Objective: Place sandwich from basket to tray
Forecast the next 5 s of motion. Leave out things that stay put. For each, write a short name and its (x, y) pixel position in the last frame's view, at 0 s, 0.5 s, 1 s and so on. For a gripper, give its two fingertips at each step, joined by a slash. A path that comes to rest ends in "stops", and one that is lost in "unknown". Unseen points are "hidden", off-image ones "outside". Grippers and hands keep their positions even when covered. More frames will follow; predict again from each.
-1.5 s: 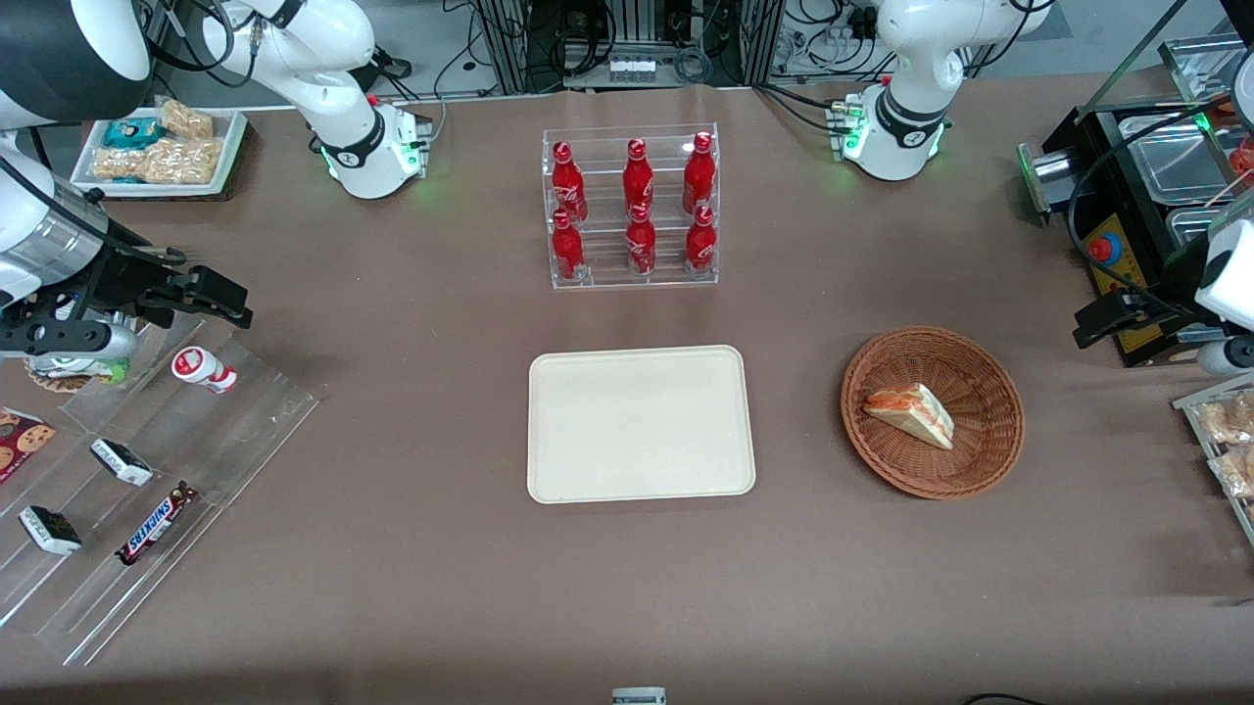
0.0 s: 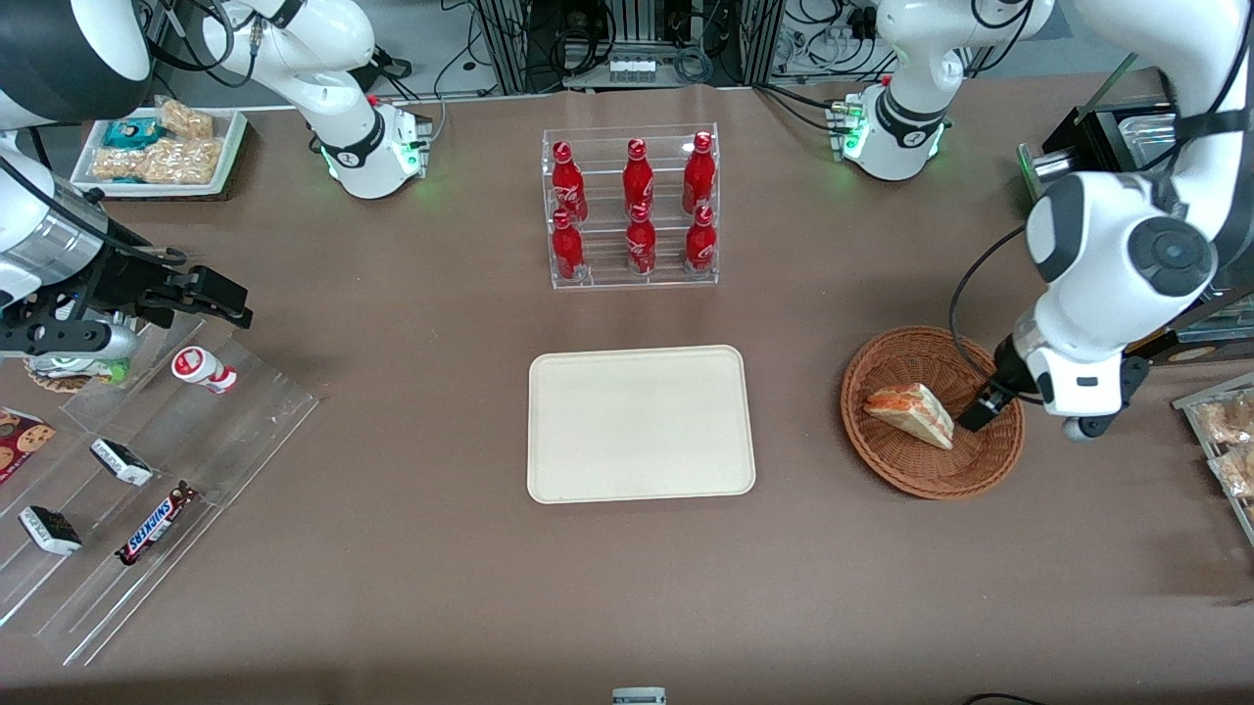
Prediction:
triangular sandwich: (913, 413) (913, 413) (913, 413) (914, 415) (915, 421) (853, 422) (721, 428) (680, 425) (663, 421) stops
gripper: (964, 422)/(999, 380) (921, 425)/(950, 381) (913, 419)/(936, 376) (909, 416)/(925, 384) (925, 409)/(931, 401) (829, 392)/(839, 386) (706, 393)/(715, 391) (668, 395)/(677, 394) (656, 398)/(667, 397) (641, 406)/(688, 404) (857, 419)/(919, 391)

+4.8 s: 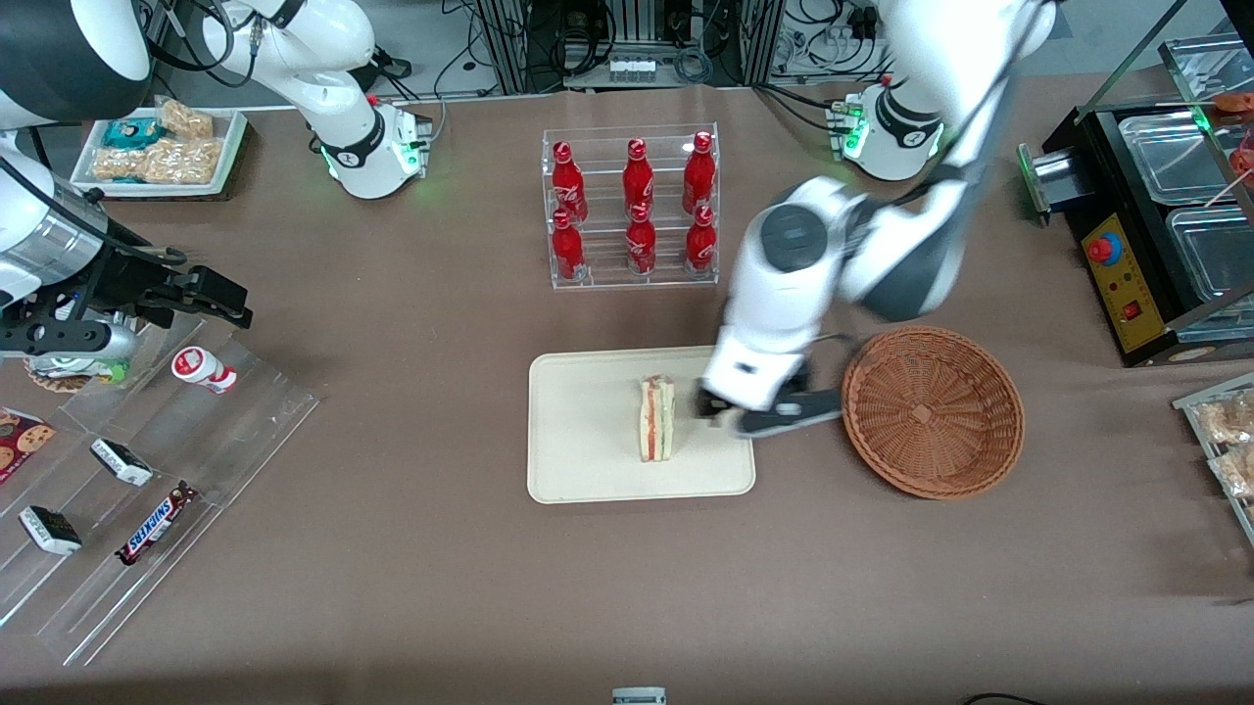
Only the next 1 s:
gripper: (717, 422)/(777, 406) (943, 377)/(1012, 354) (1017, 294)/(1090, 289)

